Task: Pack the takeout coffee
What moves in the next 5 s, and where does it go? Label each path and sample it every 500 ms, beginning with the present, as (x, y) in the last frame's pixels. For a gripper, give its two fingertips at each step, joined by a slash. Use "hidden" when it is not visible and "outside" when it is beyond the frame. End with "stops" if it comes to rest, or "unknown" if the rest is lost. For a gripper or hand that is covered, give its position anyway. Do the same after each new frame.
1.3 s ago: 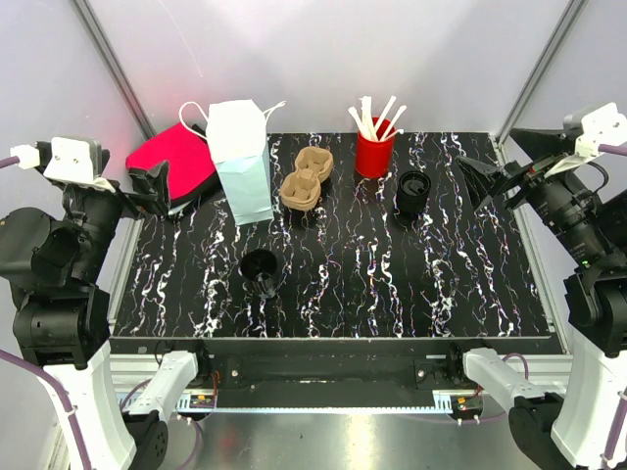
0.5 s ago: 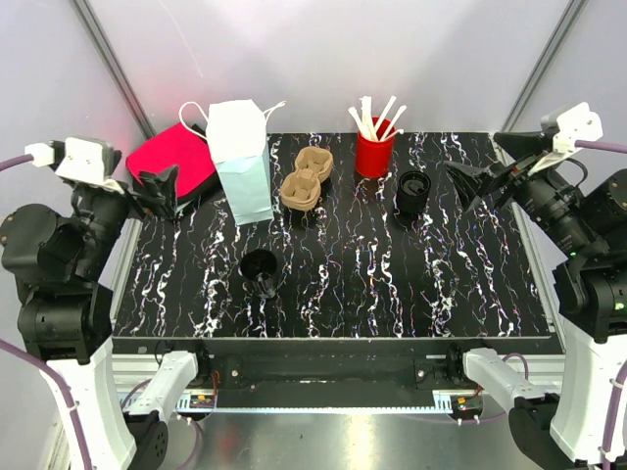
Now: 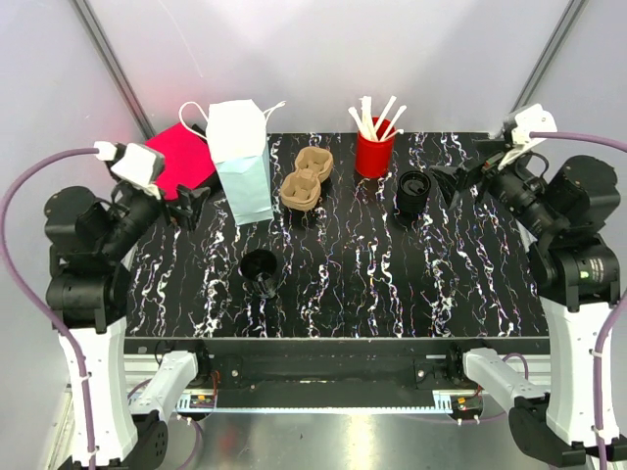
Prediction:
light blue paper bag: (241, 163) (241, 163) (241, 163) (241, 163) (241, 163) (241, 163) (242, 163) (247, 161) (252, 160) (248, 156) (296, 87)
robot's left gripper: (166, 164)/(209, 185) (199, 191)/(231, 213) (227, 214)/(252, 237) (218, 208)/(247, 229) (169, 196)/(207, 206) (147, 201)/(186, 205) (149, 202)/(187, 205) (150, 205)/(188, 208) stops
robot's right gripper: (433, 164)/(473, 141) (421, 172)/(456, 150) (405, 173)/(436, 151) (330, 162)/(353, 130) (275, 165)/(287, 130) (254, 169)/(259, 135) (249, 178)/(251, 150) (248, 162)/(248, 160) (245, 155)/(245, 155) (247, 119)/(247, 119) (298, 66)/(298, 66)

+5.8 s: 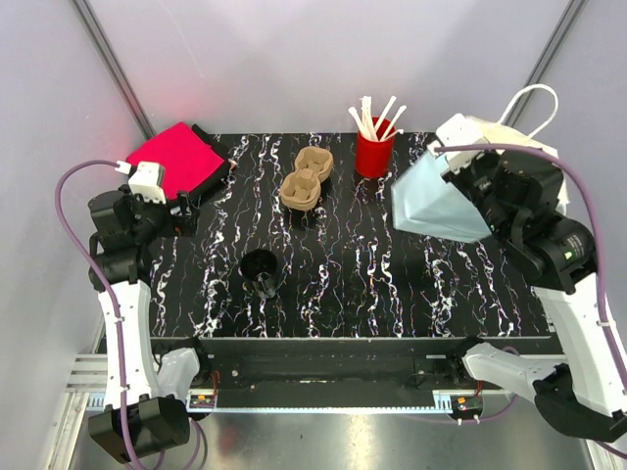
light blue paper bag: (470, 184) (471, 218) (484, 215) stops
brown pulp cup carrier: (307, 177) (307, 177) (307, 177) (307, 177) (307, 177) (307, 177) (307, 177) (307, 177) (307, 177) (306, 170) (309, 158)
brown pulp cup carrier: (307, 180) (307, 180) (307, 180) (307, 180) (307, 180) (307, 180) (307, 180) (307, 180) (307, 180) (307, 173) (310, 161)
robot's left gripper: (162, 206)/(198, 210) (163, 206)/(199, 211) (163, 207)/(199, 211) (169, 207)/(203, 212) (178, 207)/(211, 216) (176, 210)/(208, 218) stops
robot's right gripper: (468, 152)/(468, 152) (461, 190)/(461, 190) (448, 196)/(459, 183) (393, 170)/(419, 135) (318, 171)/(332, 141) (311, 167)/(322, 145) (308, 177)/(316, 158) (308, 186)/(314, 171) (307, 182)/(311, 172) (305, 173)/(310, 165) (313, 156)/(319, 149)

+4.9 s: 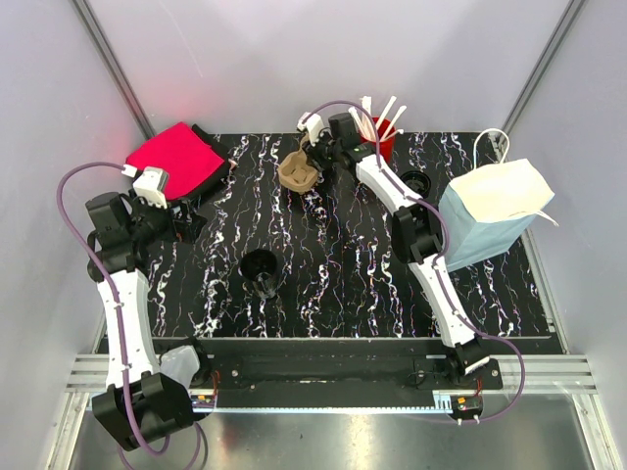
light blue paper bag: (487, 213) (487, 213) (487, 213) (487, 213) (487, 213) (487, 213) (487, 213) (487, 213) (487, 213) (472, 218) (441, 227)
brown pulp cup carrier: (308, 162) (313, 149) (304, 124) (383, 77) (502, 106) (523, 144) (515, 166) (511, 174) (509, 178) (489, 190) (453, 204)
brown pulp cup carrier: (309, 164) (314, 154) stops
robot's left gripper: (174, 211)/(205, 218) (174, 212)/(205, 218) (176, 211)/(207, 218) (225, 161)/(254, 185) (344, 131)/(366, 160) (361, 137)/(385, 163) (309, 144)/(336, 166) (293, 146)/(321, 165) (281, 147)/(310, 166) (271, 148)/(301, 165) (262, 156)/(293, 172)
robot's right gripper: (309, 163)/(315, 155) (314, 148)/(322, 141) (305, 127)/(313, 120) (394, 63)/(410, 53) (486, 114)/(504, 108) (518, 152)/(535, 147) (502, 172)/(517, 165) (510, 180)/(525, 173) (498, 185)/(511, 177) (477, 200)/(490, 191) (447, 211)/(459, 203)

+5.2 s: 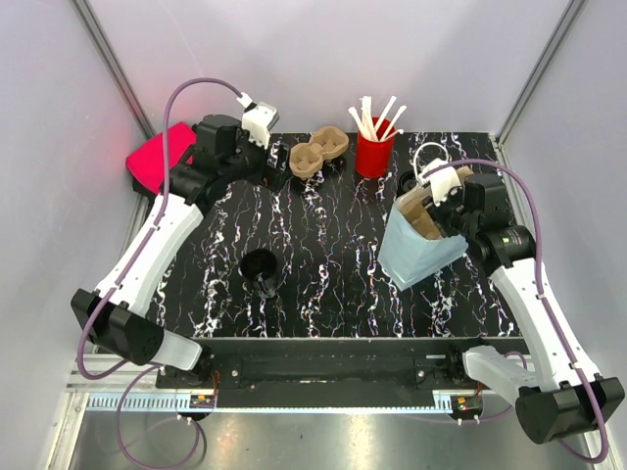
light blue paper bag: (429, 230) (416, 232) stops
brown pulp cup carrier: (440, 208) (422, 216) (417, 220) (415, 223) (415, 225) (414, 240) stops
robot's left gripper: (260, 157)/(291, 173) (257, 163)/(289, 178) (257, 167)/(288, 181) (256, 170)/(287, 185) (256, 171)/(287, 186) (256, 170)/(287, 184) (255, 169)/(287, 184) (255, 169)/(287, 184) (258, 164)/(290, 180) (311, 136)/(338, 157) (357, 149)/(379, 171)
robot's right gripper: (436, 215)/(448, 206) (417, 222)/(428, 214) (414, 223)/(424, 215) (411, 228)/(421, 221) (412, 228)/(422, 221) (408, 230)/(431, 213) (410, 226)/(437, 205) (417, 223)/(446, 199) (432, 215)/(465, 187) (453, 227)/(491, 194) (449, 247)/(480, 215)

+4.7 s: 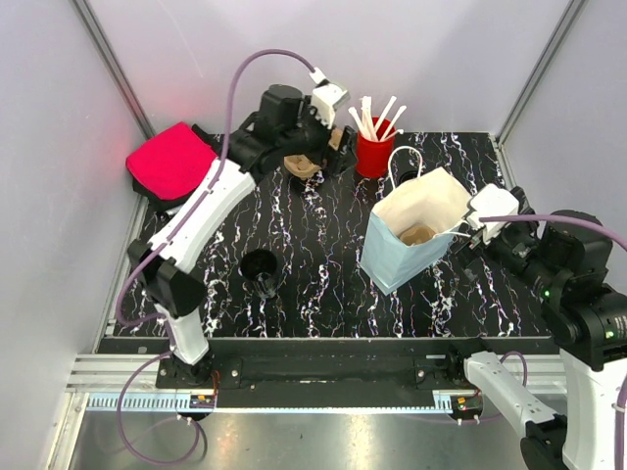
light blue paper bag: (412, 231) (412, 231) (412, 231) (412, 230) (403, 226) (373, 214) (333, 196) (307, 183) (296, 179) stops
brown pulp cup carrier: (414, 240) (414, 240) (414, 240) (414, 240) (405, 236) (374, 224) (335, 206) (308, 192) (298, 191) hidden hidden
robot's left gripper: (332, 138)/(357, 160) (368, 146)/(389, 168) (382, 154)/(402, 174) (393, 155)/(398, 160) (392, 152)/(392, 152) (345, 132)/(345, 132) (302, 126)/(302, 126) (276, 109)/(276, 109) (265, 104)/(272, 107) (230, 84)/(268, 100) (214, 164)/(247, 187)
robot's right gripper: (451, 240)/(486, 207) (451, 250)/(482, 218) (456, 247)/(482, 222) (459, 231)/(465, 225) (453, 220)/(453, 220) (431, 204)/(431, 204) (384, 183)/(384, 183) (355, 167)/(355, 167) (328, 173)/(336, 162) (344, 162)/(373, 128) (396, 208)/(424, 177)

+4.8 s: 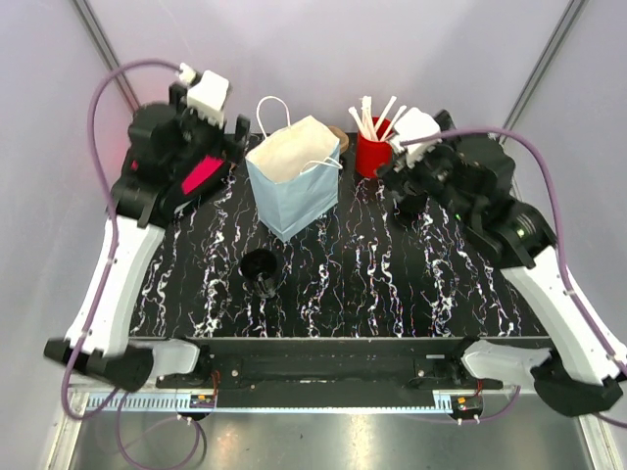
black coffee cup: (261, 272) (261, 272) (261, 272) (260, 272) (255, 272) (238, 261) (214, 234) (212, 227) stops
robot's left gripper: (209, 109)/(249, 130) (222, 192)/(248, 216) (237, 229)/(253, 249) (244, 246)/(256, 261) (251, 261)/(252, 262) (228, 249)/(229, 250) (202, 225)/(203, 225) (201, 217)/(205, 219) (195, 207)/(210, 214) (189, 202)/(203, 207) (190, 204)/(201, 209)
robot's right gripper: (384, 164)/(419, 131) (396, 239)/(418, 208) (397, 265)/(415, 234) (397, 270)/(414, 238) stops

